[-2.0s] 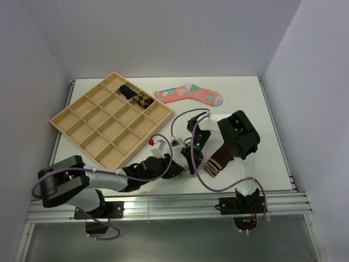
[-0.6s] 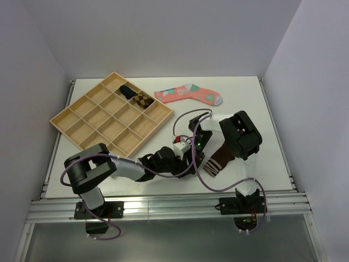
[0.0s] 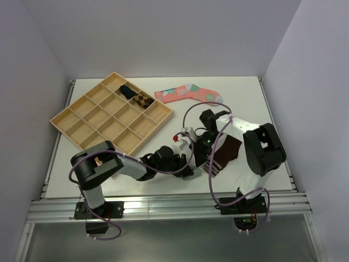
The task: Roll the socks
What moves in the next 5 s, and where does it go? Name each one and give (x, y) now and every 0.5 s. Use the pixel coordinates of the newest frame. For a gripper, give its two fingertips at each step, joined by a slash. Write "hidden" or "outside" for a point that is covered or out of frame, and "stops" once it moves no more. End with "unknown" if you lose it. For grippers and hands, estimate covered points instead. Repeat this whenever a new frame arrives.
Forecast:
grey rolled sock: (191, 173) (189, 174) (188, 174) (185, 174) (183, 171) (181, 170) (182, 167) (181, 151) (184, 146) (183, 145) hidden
robot's left gripper: (192, 173)/(193, 173) (189, 173)/(190, 173) (189, 173)/(189, 173) (189, 173)/(190, 173) (187, 173)/(188, 172) (184, 170)/(185, 169) (171, 152)/(174, 150) (168, 157)/(174, 153) (177, 150)/(181, 144) (177, 145)/(180, 139) (178, 144)/(181, 140)
robot's right gripper: (197, 166)/(198, 161) (203, 160)/(205, 153) (198, 179)/(198, 169) (194, 180)/(193, 170) (191, 178)/(189, 170) (188, 174)/(187, 170) (187, 169)/(188, 166) (186, 154)/(187, 151) (184, 148)/(186, 146) stops

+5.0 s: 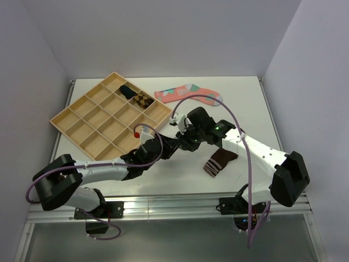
grey rolled sock: hidden hidden hidden (176, 133) (166, 113) (160, 109) (161, 111) stops
robot's left gripper: (178, 144)/(181, 140) (181, 141)/(183, 139) (182, 141)/(184, 138) (175, 132)/(176, 130) (156, 95)/(157, 93) (159, 107)/(160, 105) (158, 110)/(160, 108) (158, 111)/(160, 109) (156, 112)/(162, 107) (153, 110)/(158, 105) (162, 118)/(167, 114)
robot's right gripper: (183, 148)/(184, 145) (185, 148)/(186, 145) (185, 148)/(187, 144) (190, 146)/(195, 136) (205, 137)/(212, 128) (208, 136)/(215, 128) (210, 137)/(216, 129) (210, 138)/(216, 131) (210, 139)/(216, 132) (213, 144)/(219, 137) (216, 163)/(220, 157)

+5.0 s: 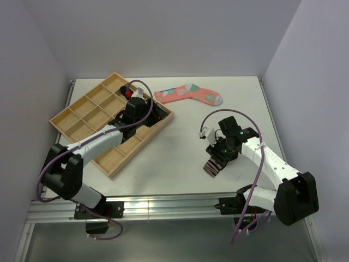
brown sock with striped cuff: (226, 152) (226, 152) (226, 152) (226, 152) (220, 150) (202, 149) (199, 150) (199, 149) (199, 148) stops
robot's left gripper: (161, 117)/(167, 113) (158, 120)/(164, 116) (150, 114)/(156, 110) (147, 113)/(152, 109) (144, 113)/(149, 109) (135, 114)/(140, 110) (139, 122)/(144, 118) stops
robot's right gripper: (217, 163)/(220, 156) (213, 171)/(216, 163) (211, 175)/(213, 167) (210, 177)/(212, 170) (205, 168)/(206, 165) (185, 169)/(185, 166) (184, 173)/(186, 166) (183, 177)/(184, 170) (184, 171)/(186, 166) (185, 168)/(187, 162) (187, 168)/(188, 164)

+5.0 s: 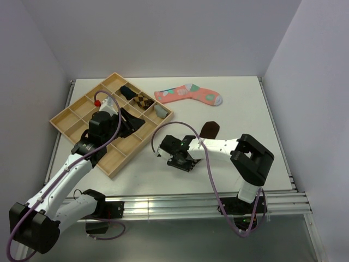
robot's left gripper: (138, 124)/(144, 121) (135, 124)/(140, 121) (152, 135)/(155, 135) (148, 125)/(153, 125) (136, 110)/(141, 108) (136, 111)/(141, 109) (137, 112)/(141, 110) (138, 117)/(142, 115) (144, 124)/(144, 124) (167, 143)/(167, 143) (183, 149)/(184, 150)
robot's right gripper: (187, 168)/(188, 164) (188, 164)/(189, 162) (190, 160)/(192, 159) (185, 163)/(188, 157) (184, 165)/(187, 158) (183, 166)/(187, 159) (184, 167)/(187, 163) (185, 169)/(186, 166) (188, 167)/(188, 166) (192, 165)/(192, 165) (194, 165)/(194, 165)

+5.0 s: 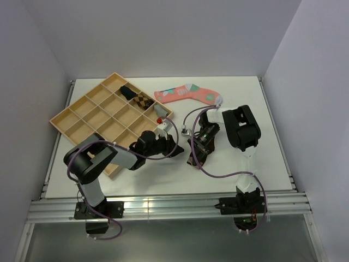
brown sock with striped cuff: (202, 145) (203, 145) (203, 145) (203, 145) (204, 146) (204, 145) (199, 146) (189, 148) stops
robot's left gripper: (182, 148)/(184, 149) (186, 157)/(189, 158) (189, 156)/(191, 158) (190, 158)/(191, 160) (193, 159)/(193, 159) (195, 159)/(195, 159) (188, 159)/(188, 159) (177, 162)/(177, 162) (178, 164)/(178, 164) stops
robot's right gripper: (194, 165)/(194, 165) (194, 165)/(195, 165) (194, 165)/(195, 165) (195, 165)/(195, 165) (195, 165)/(196, 165) (195, 158)/(198, 157) (203, 149)/(207, 145) (198, 152)/(201, 147) (187, 167)/(188, 161) (185, 175)/(185, 169) (185, 171)/(185, 168)

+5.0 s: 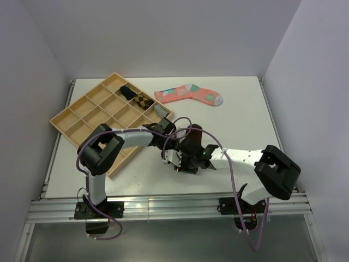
brown sock with striped cuff: (190, 148) (191, 147) (194, 148) (195, 147) (196, 146) (196, 146) (196, 146) (197, 147) (194, 148) (193, 151) (193, 153)
robot's left gripper: (180, 165)/(180, 165) (181, 161)/(182, 161) (175, 149)/(177, 149) (184, 150)/(186, 151) (192, 155)/(194, 156) (194, 160)/(196, 161) (195, 163)/(195, 163) (195, 163)/(195, 163) (191, 164)/(191, 164) (192, 170)/(192, 170) (192, 171)/(192, 171)
robot's right gripper: (185, 171)/(185, 168) (189, 167)/(189, 166) (193, 170)/(193, 169) (195, 166)/(195, 166) (196, 166)/(196, 166) (197, 166)/(197, 165) (197, 166)/(197, 166) (200, 159)/(203, 155) (207, 153)/(210, 148) (205, 162)/(207, 156) (201, 174)/(201, 167)

